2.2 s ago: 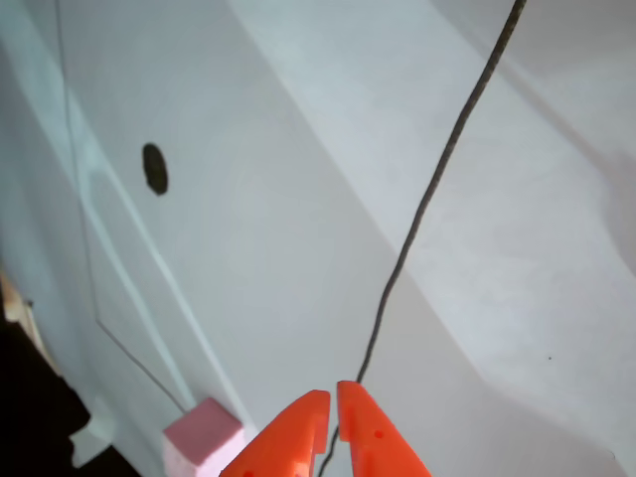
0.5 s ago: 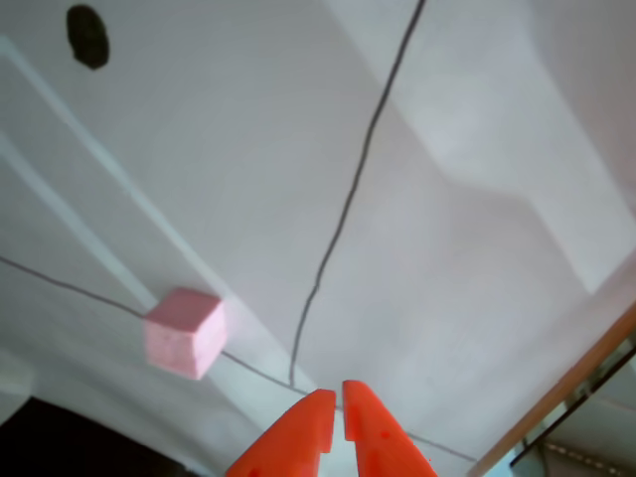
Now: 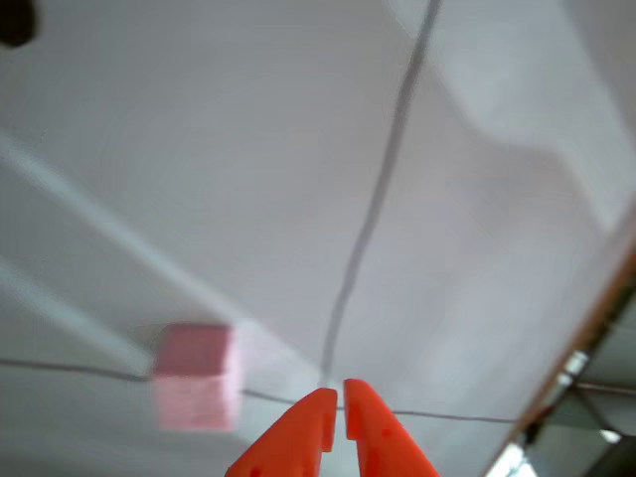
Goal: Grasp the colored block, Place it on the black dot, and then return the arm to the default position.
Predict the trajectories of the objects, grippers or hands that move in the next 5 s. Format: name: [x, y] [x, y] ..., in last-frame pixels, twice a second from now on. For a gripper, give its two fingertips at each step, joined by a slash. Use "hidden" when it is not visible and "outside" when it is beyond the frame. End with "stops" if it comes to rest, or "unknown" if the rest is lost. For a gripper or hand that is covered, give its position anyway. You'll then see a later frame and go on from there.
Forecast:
pink foam cube: [197, 377] [255, 374] [263, 335] [270, 296] [253, 329] [237, 362] [249, 404] [275, 426] [304, 422] stops
orange gripper: [331, 390]/[350, 380] [331, 390]/[350, 380] [281, 383]/[350, 379] [231, 376]/[350, 379] [136, 391]/[349, 380] [42, 406]/[349, 382] [50, 405]/[349, 382] [123, 394]/[350, 382] [225, 381]/[351, 382] stops

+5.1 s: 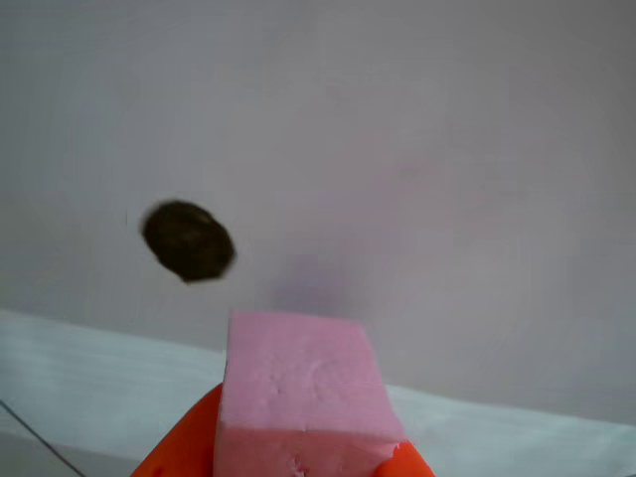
pink foam cube: [305, 423] [305, 423] [305, 423] [305, 423] [305, 423] [305, 423] [305, 423] [296, 418] [281, 409] [264, 385] [239, 300]
orange gripper: [227, 382]/[351, 382] [227, 382]/[351, 382] [227, 382]/[351, 382] [227, 382]/[351, 382] [227, 382]/[351, 382] [227, 382]/[351, 382] [227, 382]/[351, 382] [199, 384]/[351, 382] [152, 389]/[352, 383] [115, 392]/[353, 384] [118, 391]/[351, 383]

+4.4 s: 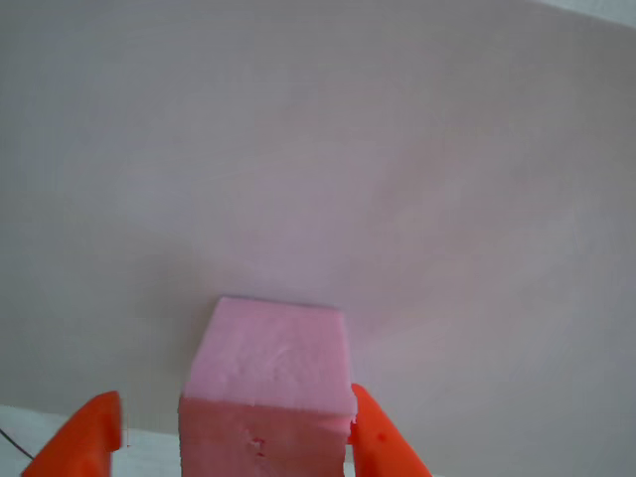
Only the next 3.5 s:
pink foam cube: [269, 402] [244, 317] [218, 232] [206, 166] [246, 178] [256, 191] [228, 206] [211, 210]
orange gripper: [114, 393]/[353, 384] [117, 391]/[351, 383] [120, 390]/[350, 383] [151, 390]/[348, 383] [298, 395]/[346, 386] [327, 396]/[346, 387] stops

